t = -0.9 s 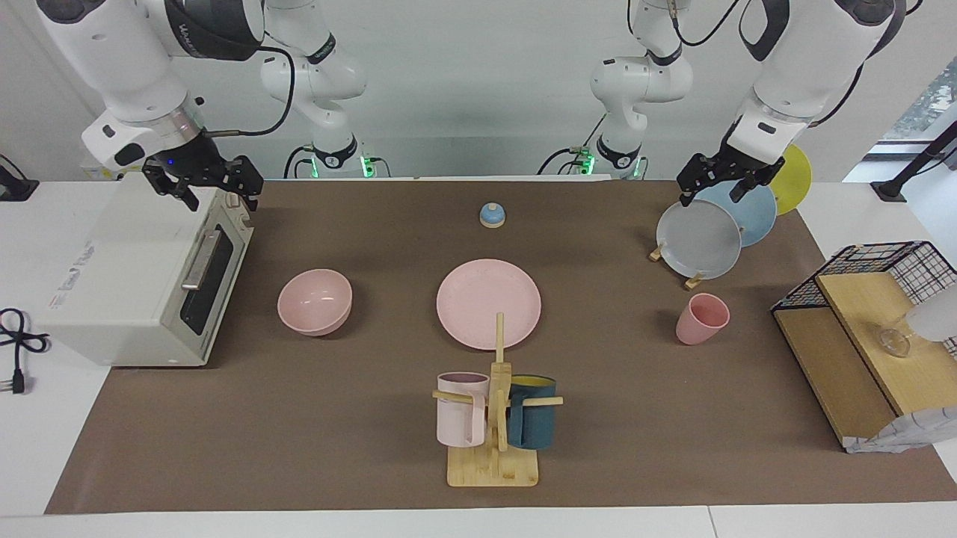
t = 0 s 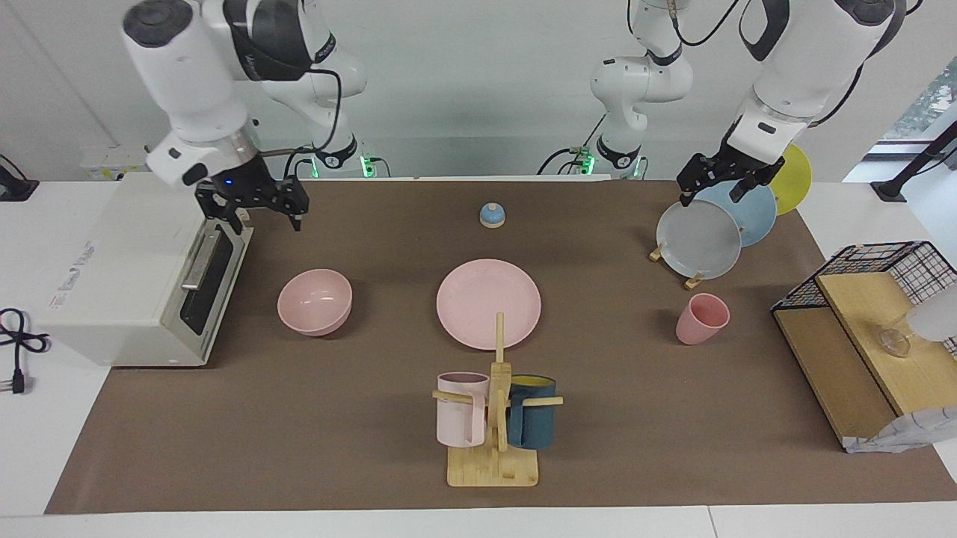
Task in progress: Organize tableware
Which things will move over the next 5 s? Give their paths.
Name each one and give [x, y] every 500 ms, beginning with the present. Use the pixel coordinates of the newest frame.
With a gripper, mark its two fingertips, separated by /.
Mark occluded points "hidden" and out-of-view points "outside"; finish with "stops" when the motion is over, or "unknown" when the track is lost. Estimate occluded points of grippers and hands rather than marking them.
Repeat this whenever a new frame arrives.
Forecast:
pink bowl: [314, 302] [314, 302] [314, 302] [312, 303] [381, 279] [486, 284] stops
robot's left gripper: [687, 203]/[733, 199] [687, 203]/[733, 199] [685, 203]/[731, 199] [686, 203]/[732, 199] [687, 203]/[733, 199] [693, 230]/[738, 224] [675, 295]/[715, 288] [669, 308]/[709, 301] [667, 312]/[705, 305] [670, 314]/[695, 310] [692, 314]/[694, 314]
robot's right gripper: [241, 231]/[295, 228] [322, 289]/[366, 286] [325, 294]/[364, 293] [345, 300]/[351, 300] [424, 277]/[426, 277] [518, 290]/[520, 290] [522, 291]/[524, 291] [492, 287]/[525, 291] [371, 239]/[424, 242] [270, 220]/[325, 224] [216, 206]/[267, 211]

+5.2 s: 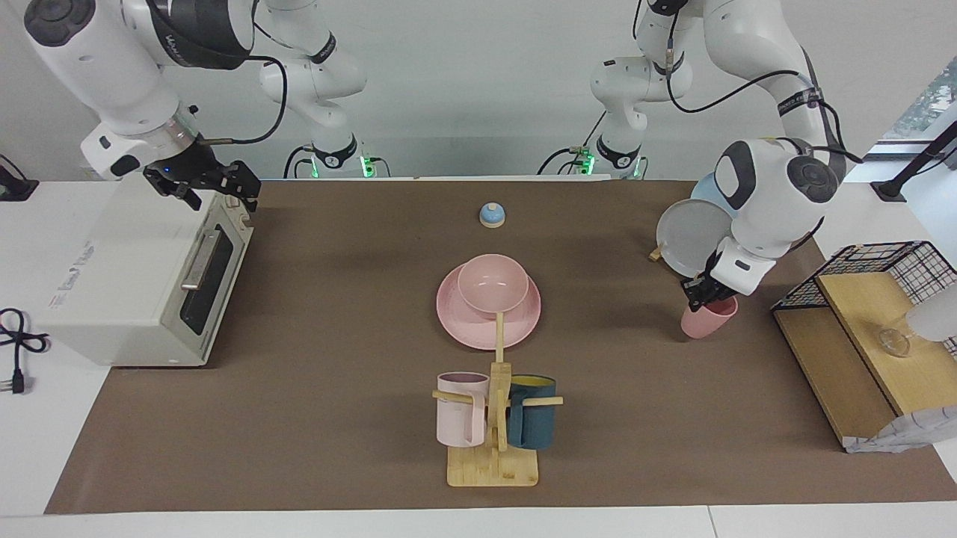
pink cup: [709, 314] [662, 264] [550, 256] [500, 267] [499, 275] stops
robot's left gripper: [694, 310]/[697, 310] [648, 257]/[650, 256] [506, 246]/[508, 246] [482, 269]/[484, 269] [477, 280]/[479, 279] [477, 284]/[479, 284] [470, 288]/[499, 276] [629, 243]/[673, 230] [689, 211]/[735, 205] [684, 198]/[731, 193] [689, 196]/[736, 191]
robot's right gripper: [200, 206]/[251, 208] [185, 215]/[239, 215] [183, 214]/[236, 214] [182, 215]/[236, 214] [182, 215]/[236, 213] [182, 215]/[236, 213] [183, 213]/[238, 210] [190, 212]/[245, 209] stops

